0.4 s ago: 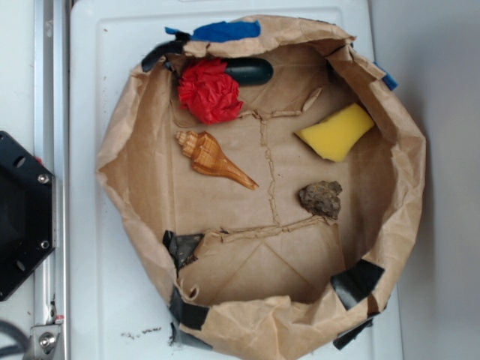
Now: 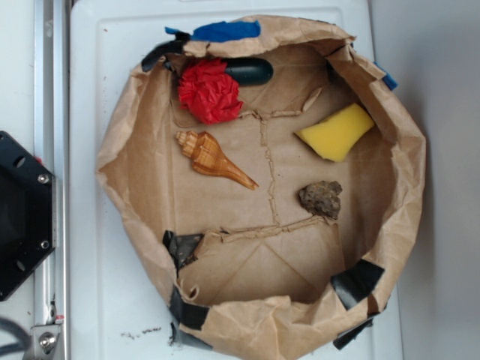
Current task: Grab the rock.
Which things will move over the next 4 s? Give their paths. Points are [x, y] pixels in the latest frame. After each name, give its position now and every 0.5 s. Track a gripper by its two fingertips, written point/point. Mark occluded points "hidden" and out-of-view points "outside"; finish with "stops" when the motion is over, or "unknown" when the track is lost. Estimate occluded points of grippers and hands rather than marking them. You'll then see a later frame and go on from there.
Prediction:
rough brown rock: [320, 200] [320, 200] [320, 200] hidden hidden hidden hidden hidden [275, 169]
robot's right gripper: outside [149, 180]/[155, 290] [238, 167]/[236, 262] [242, 165]/[241, 259] [289, 166]/[304, 235] [320, 176]/[332, 241] [328, 186]/[338, 239] [306, 183]/[312, 241] [263, 141]/[273, 212]

